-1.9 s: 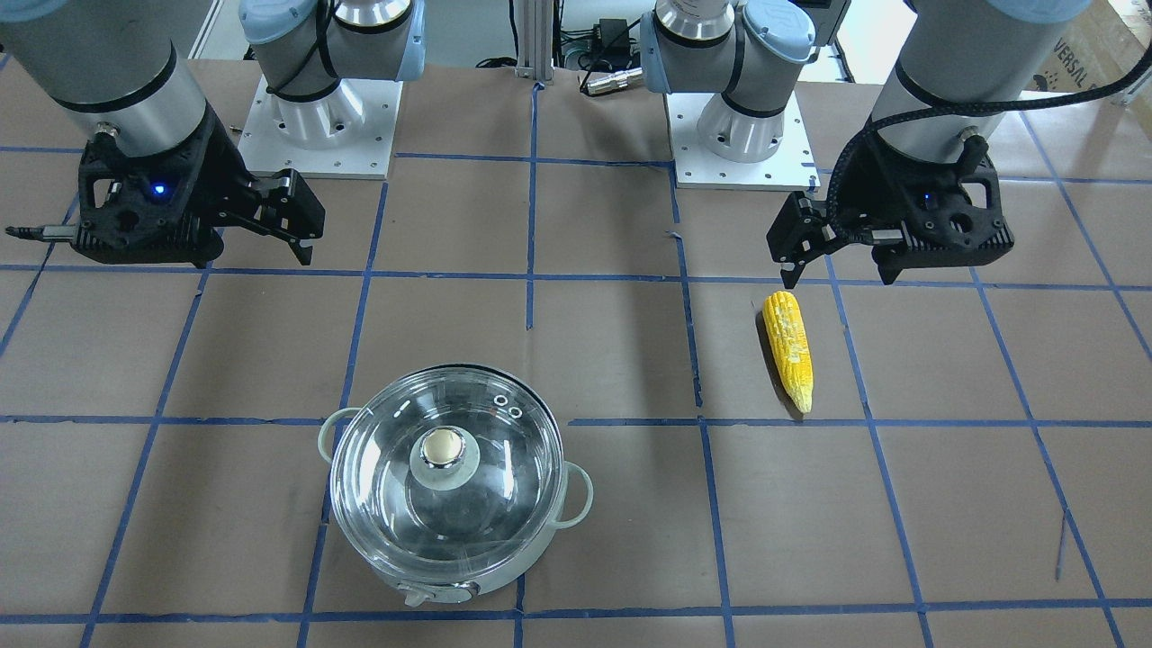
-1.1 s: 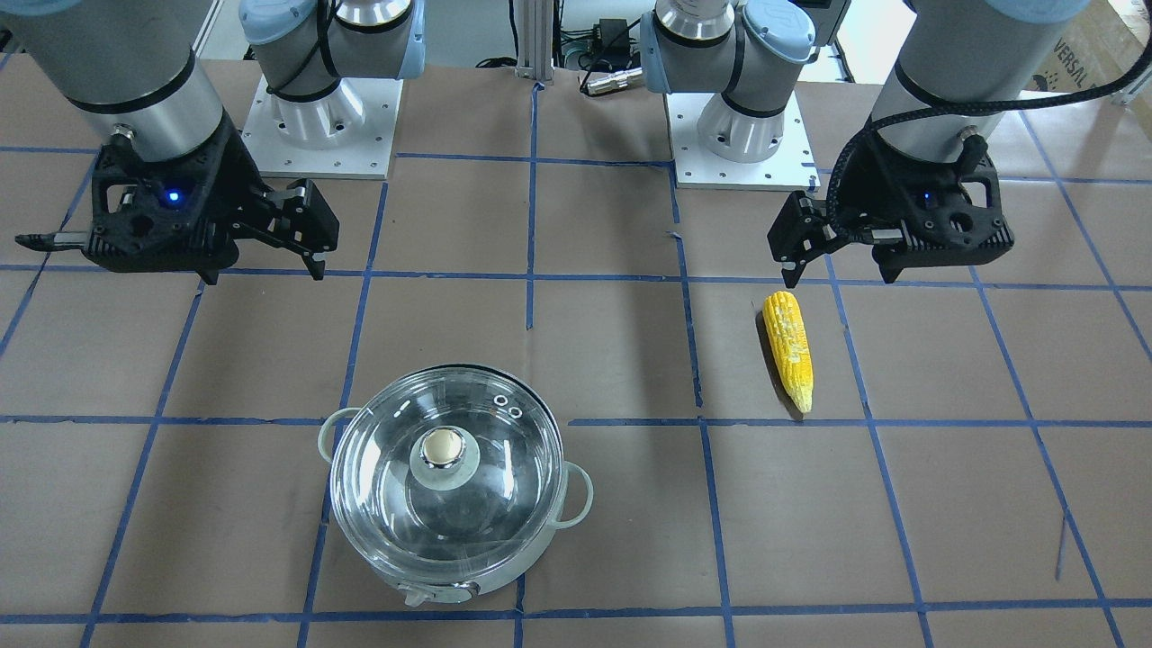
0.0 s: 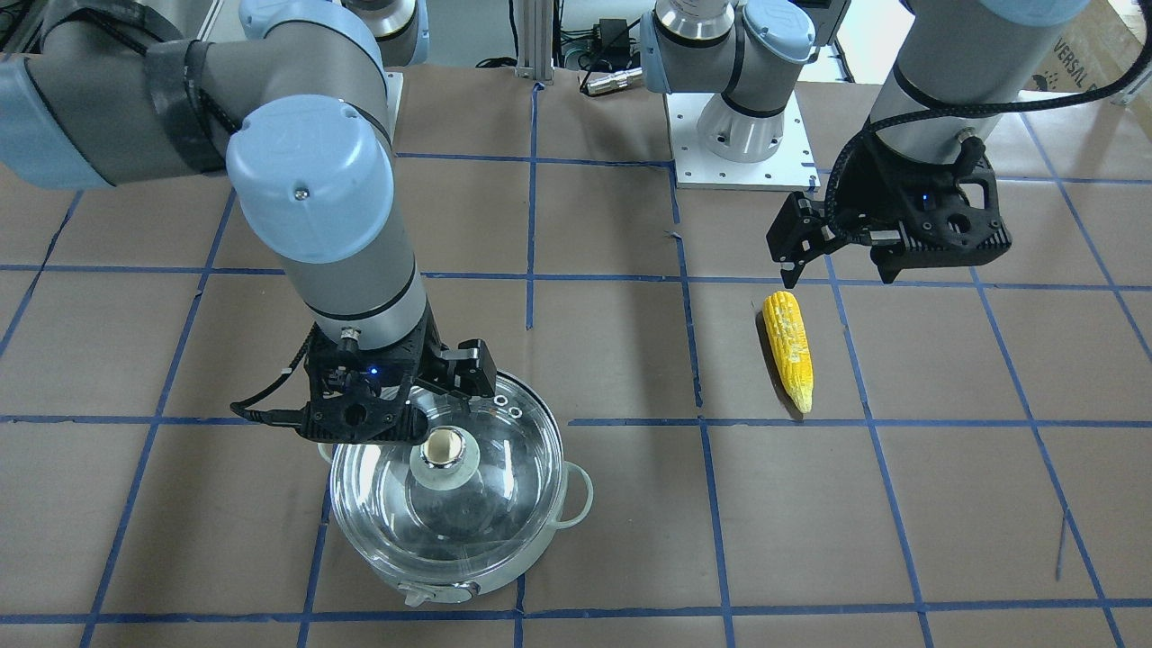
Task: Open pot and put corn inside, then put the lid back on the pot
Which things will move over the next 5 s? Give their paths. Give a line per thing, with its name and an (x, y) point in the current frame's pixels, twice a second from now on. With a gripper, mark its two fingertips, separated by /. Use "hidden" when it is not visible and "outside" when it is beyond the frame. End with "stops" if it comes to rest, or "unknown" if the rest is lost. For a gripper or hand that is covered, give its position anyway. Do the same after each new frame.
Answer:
glass pot lid: (445, 472) (445, 472) (445, 472) (445, 472) (445, 472) (437, 460) (428, 447) (420, 434) (330, 354) (294, 316) (265, 285)
robot's left gripper: (879, 278)/(790, 282) (879, 277)/(790, 282) (877, 278)/(788, 282) (878, 277)/(789, 282) (878, 277)/(789, 282) (878, 277)/(789, 282) (879, 276)/(789, 280) (876, 267)/(788, 269) (881, 305)/(807, 302) (844, 330)/(783, 325) (816, 344)/(759, 339)
robot's right gripper: (460, 406)/(369, 403) (478, 439)/(391, 432) (481, 455)/(395, 448) (481, 465)/(397, 458) (476, 467)/(403, 461) (465, 465)/(417, 461) (461, 459)/(415, 456) (439, 425)/(391, 421) (355, 344)/(302, 339) (293, 284)/(237, 278) (281, 266)/(226, 260)

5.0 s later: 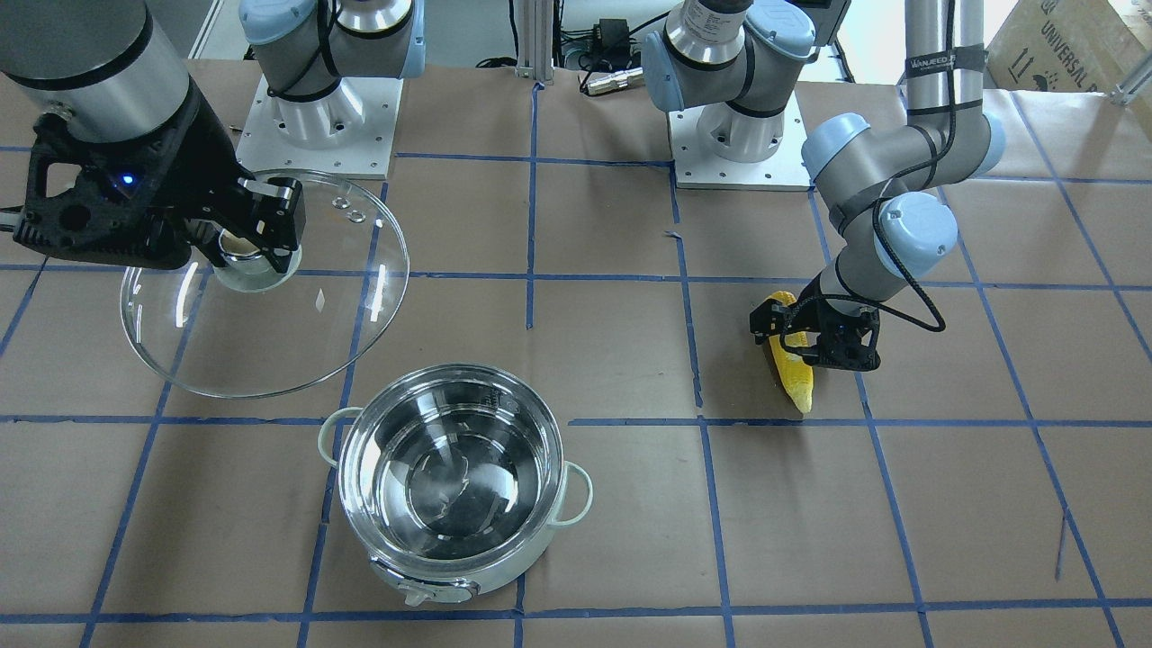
yellow corn cob: (788, 351) (788, 351) (785, 353) (754, 371) (723, 389) (656, 420) (536, 470) (477, 493) (476, 488) stops
robot's left gripper: (816, 344)/(759, 339) (811, 343)/(756, 338) (798, 347)/(772, 344) (802, 356)/(784, 356) (753, 369)/(731, 370) (601, 438)/(576, 439) (497, 466)/(471, 468) (483, 471)/(458, 472) (479, 475)/(458, 476) (504, 474)/(438, 476) (524, 458)/(440, 461)
robot's right gripper: (281, 266)/(226, 260) (279, 263)/(223, 257) (276, 262)/(222, 257) (257, 261)/(202, 256) (263, 254)/(211, 249) (270, 256)/(218, 251) (271, 259)/(219, 254) (275, 253)/(224, 249) stops

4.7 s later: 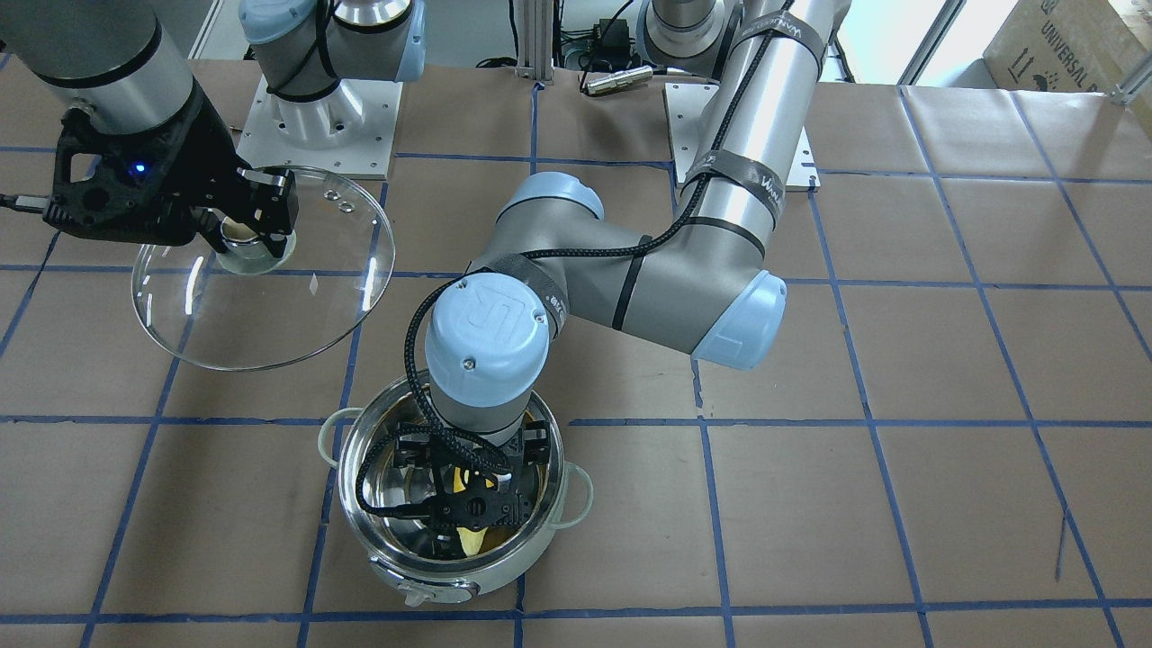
glass pot lid: (263, 268) (282, 285) (301, 302) (345, 339) (399, 384) (422, 407) (445, 429) (450, 445) (450, 452) stops
robot's left gripper: (511, 468)/(430, 470) (568, 446)/(482, 449) (729, 393)/(636, 389) (849, 252)/(759, 249) (882, 223)/(791, 225) (881, 239)/(790, 240) stops
robot's right gripper: (277, 251)/(227, 246) (277, 251)/(227, 247) (288, 261)/(237, 257) (368, 325)/(319, 323) (417, 373)/(370, 374) (457, 405)/(411, 407) (471, 423)/(425, 426) (471, 435)/(425, 438) (470, 441)/(425, 444) (470, 444)/(424, 448) (472, 452)/(423, 455)

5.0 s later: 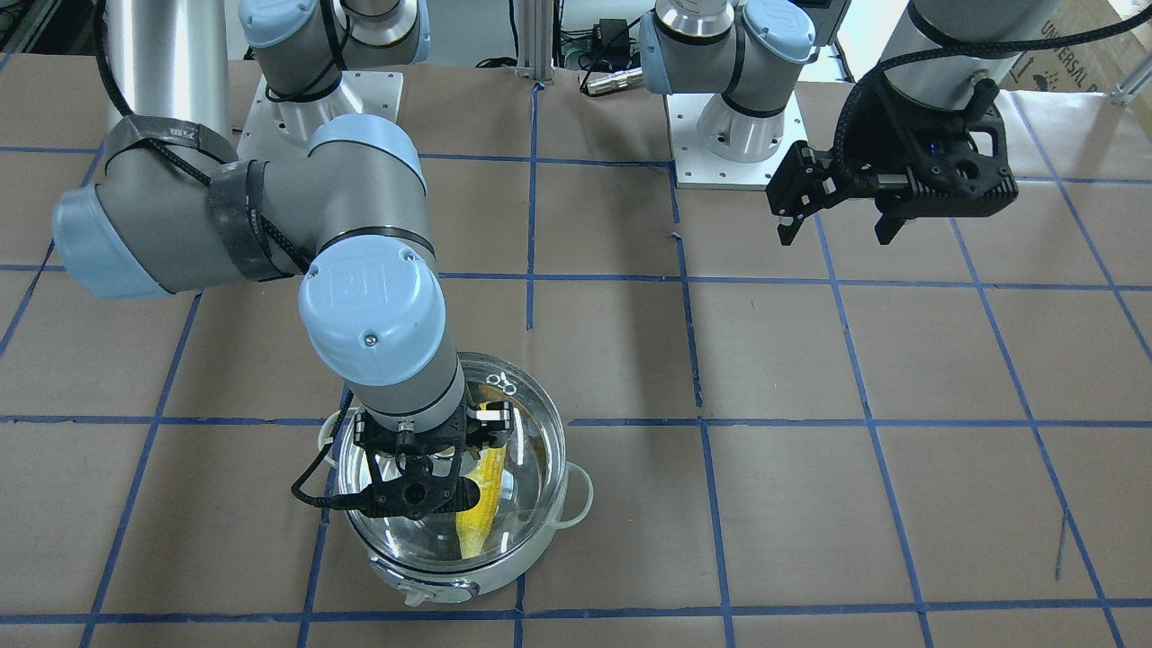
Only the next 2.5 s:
robot's right gripper: (472, 452)/(423, 455) (484, 451)/(393, 458) (391, 380)/(289, 383) (299, 298)/(200, 294) (303, 282)/(207, 278) (306, 280)/(211, 275)

